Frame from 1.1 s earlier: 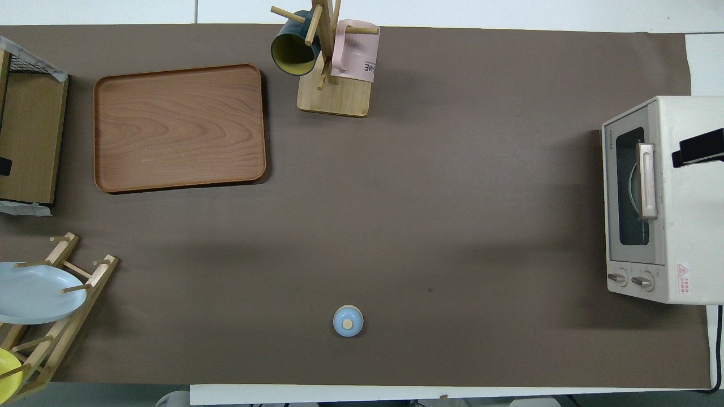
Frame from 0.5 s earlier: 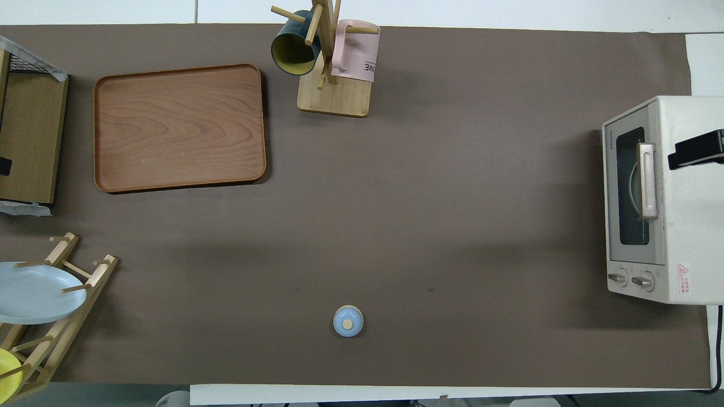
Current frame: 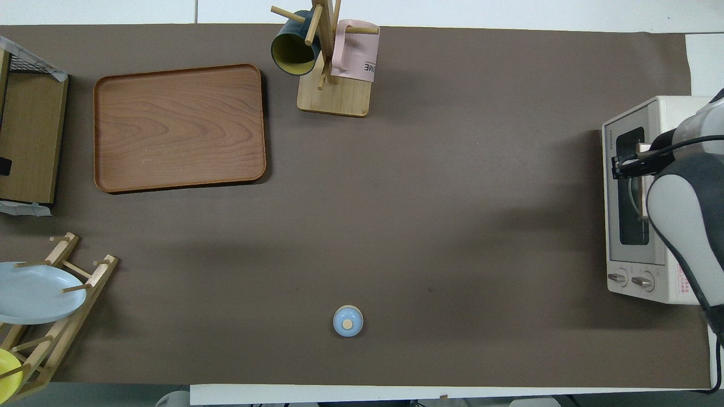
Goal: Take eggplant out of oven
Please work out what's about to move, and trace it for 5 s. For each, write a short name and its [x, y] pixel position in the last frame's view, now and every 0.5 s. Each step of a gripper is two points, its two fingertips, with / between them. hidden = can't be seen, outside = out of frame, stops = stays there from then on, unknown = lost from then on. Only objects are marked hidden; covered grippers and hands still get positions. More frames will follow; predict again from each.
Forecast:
toaster oven door: [633, 184] [633, 184] [632, 184] [629, 184] [585, 188] [572, 192] stops
pale green plate: hidden hidden hidden hidden [636, 189] [636, 189] hidden hidden hidden [474, 181] [367, 192]
dark purple eggplant: hidden hidden hidden hidden hidden [646, 189] hidden hidden hidden [493, 175] [381, 188]
robot's left gripper: [1, 167]/outside [1, 167]/outside [1, 167]/outside [1, 167]/outside [1, 167]/outside [1, 167]/outside [1, 167]/outside [2, 167]/outside outside outside [4, 167]/outside
robot's right gripper: [628, 173]/[615, 174] [633, 176]/[632, 176] [644, 171]/[643, 171] [642, 176]/[641, 176] [545, 174]/[544, 174] [521, 170]/[514, 170] [572, 173]/[546, 172] [596, 181]/[572, 183] [568, 179]/[567, 179] [428, 177]/[426, 177] [327, 186]/[325, 186]

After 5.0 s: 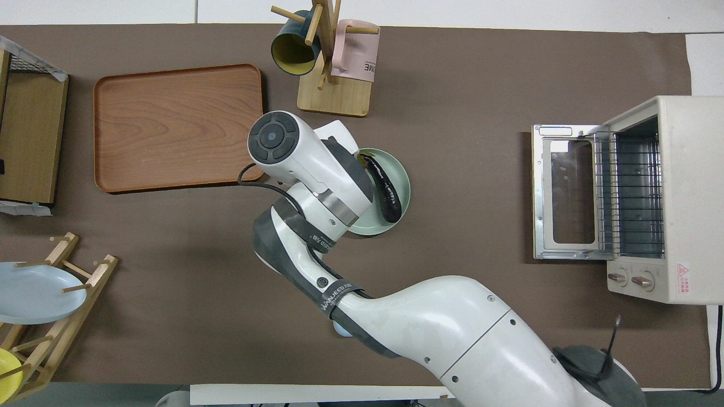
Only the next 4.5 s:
toaster oven door: [571, 192] [571, 192] [571, 192] [572, 192] [584, 189] [623, 185] [633, 184] stops
dark purple eggplant: [381, 188] [371, 190] [371, 190] [371, 190] [366, 188] [342, 178] [244, 146] [168, 127] [180, 125] [180, 125]
robot's left gripper: outside [92, 167]/[38, 173] [288, 170]/[246, 181] [381, 178]/[343, 192] [380, 188]/[364, 194] [368, 184]/[355, 189] [226, 130]/[211, 134] [181, 123]/[165, 125] [171, 123]/[128, 129] [41, 156]/outside
robot's right gripper: [330, 186]/[328, 185] [360, 147]/[336, 141] [499, 163]/[494, 162] [523, 182]/[522, 182] [544, 177]/[544, 177] [651, 158]/[632, 161] outside/[666, 158] outside/[686, 171] stops

